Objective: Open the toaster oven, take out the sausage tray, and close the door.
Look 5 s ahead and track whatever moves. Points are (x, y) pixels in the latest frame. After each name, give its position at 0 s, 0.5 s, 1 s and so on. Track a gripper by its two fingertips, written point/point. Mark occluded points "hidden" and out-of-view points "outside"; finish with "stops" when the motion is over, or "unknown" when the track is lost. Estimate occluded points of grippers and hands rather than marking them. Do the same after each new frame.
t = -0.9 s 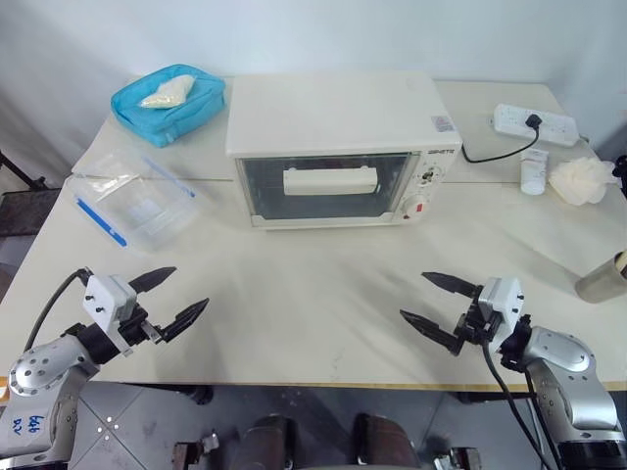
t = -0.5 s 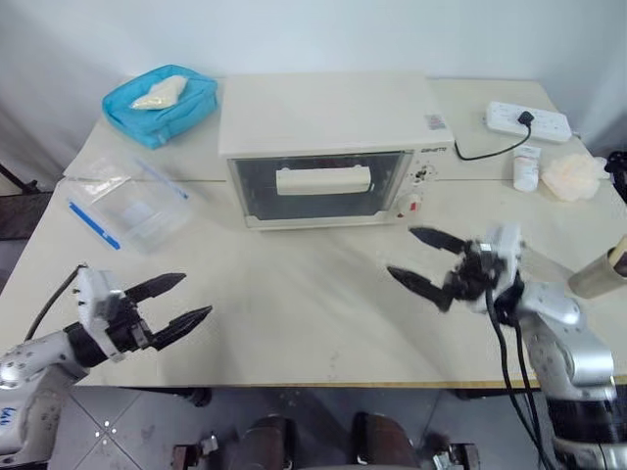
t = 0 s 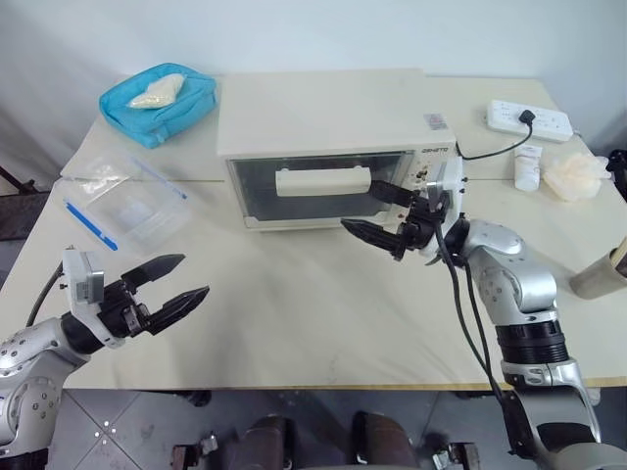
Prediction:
glass oven door with white handle: (317, 188) (321, 217) (319, 229) (322, 253) (317, 262) (305, 264) (302, 264) (302, 264) (302, 264) (306, 263) (307, 263)
ridged metal baking tray: hidden (311, 162) (306, 162) (313, 161) (306, 161) (293, 163) (290, 164) (290, 165) (293, 181) (300, 205) (303, 221)
red sausage: hidden (327, 163) (323, 163) (330, 163) (323, 163) (310, 163) (308, 164) (309, 166) (310, 182) (326, 200) (344, 209)
left gripper: (185, 256)/(210, 288) (180, 237)/(199, 258) (235, 212)/(242, 219) (262, 238)/(265, 242) (252, 255)/(261, 266) (211, 249)/(237, 273) (206, 245)/(236, 271) (226, 210)/(252, 238) (233, 194)/(258, 222) (242, 203)/(261, 225) (254, 223)/(266, 238)
right gripper: (366, 186)/(341, 221) (364, 232)/(351, 285) (363, 241)/(347, 292) (413, 280)/(395, 325) (361, 215)/(339, 262) (309, 181)/(288, 198) (286, 179)/(280, 184) (282, 180)/(279, 185) (284, 204)/(281, 209) (292, 232)/(292, 237) (298, 249)/(299, 255)

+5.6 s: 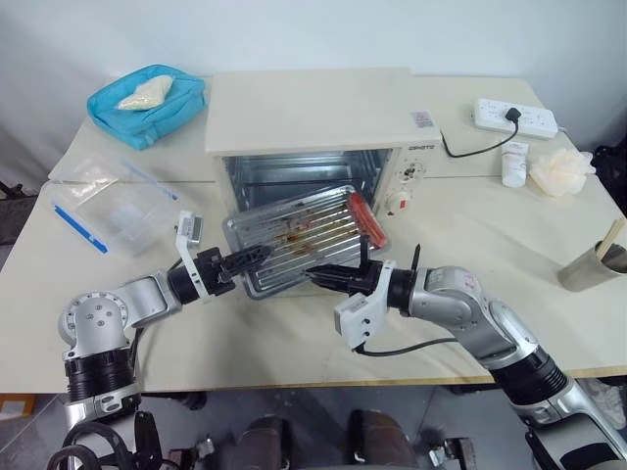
glass oven door with white handle: (310, 262) (310, 262) (310, 262) (306, 262) (309, 250) (313, 221) (318, 200) (321, 187) (321, 187) (332, 186) (318, 187)
ridged metal baking tray: (306, 240) (263, 259) (217, 285) (179, 286) (136, 278) (115, 276) (169, 291) (239, 302) (305, 296) (319, 295) (311, 289)
red sausage: (366, 219) (333, 238) (281, 259) (231, 252) (180, 235) (152, 229) (197, 252) (265, 268) (344, 269) (368, 277) (363, 277)
left gripper: (269, 247)/(271, 253) (238, 270)/(238, 275) (198, 306)/(201, 312) (169, 316)/(172, 321) (137, 311)/(139, 318) (119, 308)/(122, 315) (165, 321)/(167, 327) (223, 323)/(224, 329) (274, 304)/(272, 308) (291, 292)/(289, 297) (248, 284)/(262, 293)
right gripper: (305, 270)/(309, 276) (348, 260)/(345, 301) (403, 265)/(403, 277) (403, 272)/(404, 274) (384, 263)/(384, 267) (381, 240)/(381, 244) (392, 241)/(392, 245) (410, 256)/(410, 260) (438, 291)/(438, 295) (446, 294)/(445, 298) (438, 299)/(437, 303)

